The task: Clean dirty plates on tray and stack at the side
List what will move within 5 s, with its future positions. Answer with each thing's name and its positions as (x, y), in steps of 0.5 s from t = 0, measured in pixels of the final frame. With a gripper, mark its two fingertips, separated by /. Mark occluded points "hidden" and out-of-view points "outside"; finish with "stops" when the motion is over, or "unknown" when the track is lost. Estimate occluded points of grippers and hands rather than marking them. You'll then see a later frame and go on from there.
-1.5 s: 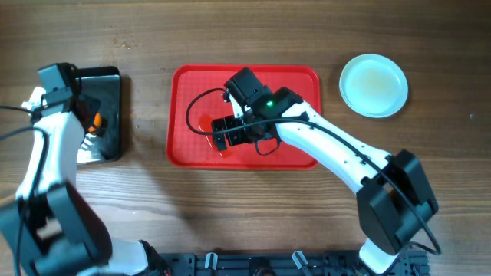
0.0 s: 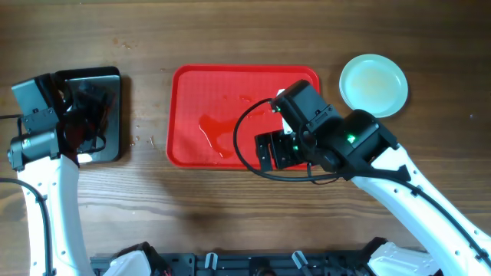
robot's left gripper: (95, 126)/(113, 91) (95, 126)/(113, 91) (96, 126)/(113, 92) (96, 126)/(113, 92) (96, 127)/(113, 92) (96, 127)/(113, 92) (96, 126)/(113, 92) (96, 127)/(113, 92) (96, 127)/(113, 92) (93, 127)/(111, 92) (85, 137)/(104, 101)
robot's right gripper: (258, 152)/(299, 142) (257, 136)/(297, 124) (291, 144)/(324, 132) (328, 145)/(357, 141) (331, 148)/(361, 139) (332, 149)/(372, 136) (346, 142)/(388, 137) stops

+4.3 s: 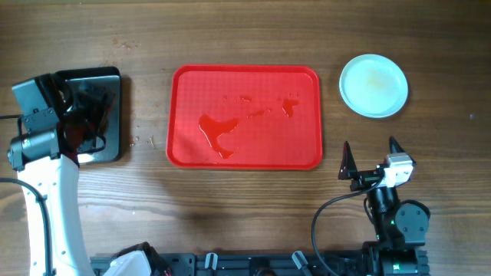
robot's left gripper: (95, 127)/(113, 92) (86, 141)/(105, 105) (101, 120)/(127, 97) (116, 138)/(150, 129) (120, 147)/(156, 140) (120, 150)/(157, 145) (121, 146)/(163, 147) (120, 145)/(162, 148) (123, 145)/(165, 148) (118, 147)/(160, 146) (116, 148)/(158, 146)

